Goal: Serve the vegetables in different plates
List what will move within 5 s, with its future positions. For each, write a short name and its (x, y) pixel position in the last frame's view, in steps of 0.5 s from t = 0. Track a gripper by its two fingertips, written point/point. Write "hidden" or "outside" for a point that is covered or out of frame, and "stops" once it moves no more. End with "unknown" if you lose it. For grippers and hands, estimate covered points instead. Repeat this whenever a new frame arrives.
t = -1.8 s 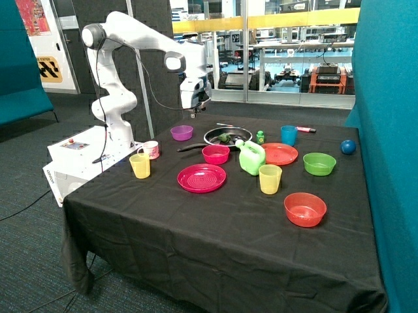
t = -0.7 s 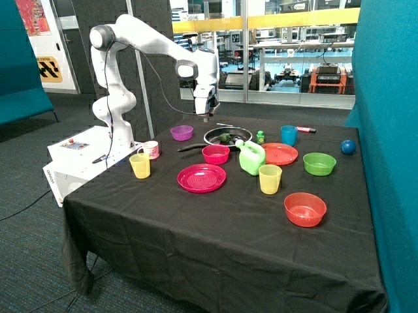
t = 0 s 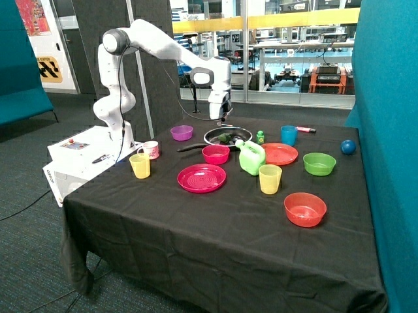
gripper: (221, 125)/(224, 122) (224, 130)/(228, 125) (227, 134)/(233, 129) (232, 138)/(237, 132) (234, 141)/(238, 135) (235, 142)/(239, 136) stops

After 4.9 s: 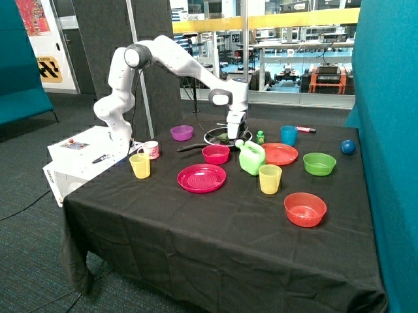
dark green toy vegetable: (236, 139) (237, 133) (238, 127) (247, 130) (255, 133) (262, 136) (265, 142) (266, 146) stops
gripper: (237, 143)/(240, 139) (234, 136)/(236, 132) (237, 129)/(238, 126) (247, 128)/(248, 125) (255, 133)/(256, 129) (260, 139)/(262, 135) (262, 145)/(264, 141) (263, 148)/(265, 144) stops

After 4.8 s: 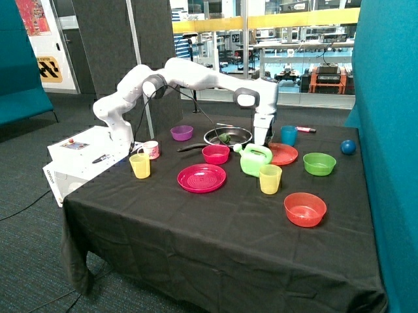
gripper: (262, 149)/(264, 145) (257, 148)/(260, 143) (252, 147)/(256, 140) (246, 135)/(249, 129) (237, 127)/(240, 122) (221, 123)/(225, 119) (215, 123)/(219, 119) (214, 128)/(218, 124) (216, 133)/(220, 128) (218, 136)/(222, 131) (220, 138)/(224, 133)

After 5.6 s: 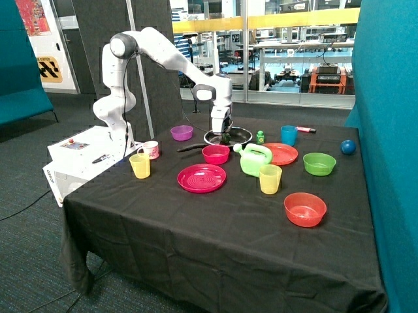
green toy bell pepper: (224, 138) (224, 138) (224, 138) (225, 138) (225, 138) (225, 137) (224, 132) (225, 125) (220, 121) (211, 123) (201, 131)
gripper: (222, 139)/(225, 134) (223, 140)/(226, 135) (224, 141)/(227, 137) (224, 142)/(227, 138) (225, 141)/(227, 137) (224, 141)/(226, 137) (223, 135)/(225, 132) (224, 127)/(226, 123) (219, 122)/(222, 119) (209, 125)/(213, 122) (198, 134)/(204, 130)

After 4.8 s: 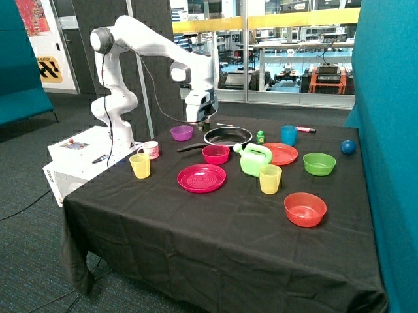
green toy bell pepper: (205, 127) (197, 138) (196, 150) (198, 160) (201, 166) (203, 170) stops
gripper: (202, 130)/(207, 126) (194, 141)/(199, 137) (191, 153)/(197, 148) (193, 164)/(200, 159) (197, 171)/(203, 166) (198, 172)/(204, 167) (200, 170)/(205, 165) (198, 170)/(207, 161) (195, 168)/(204, 159) (192, 161)/(202, 152) (192, 155)/(201, 147)

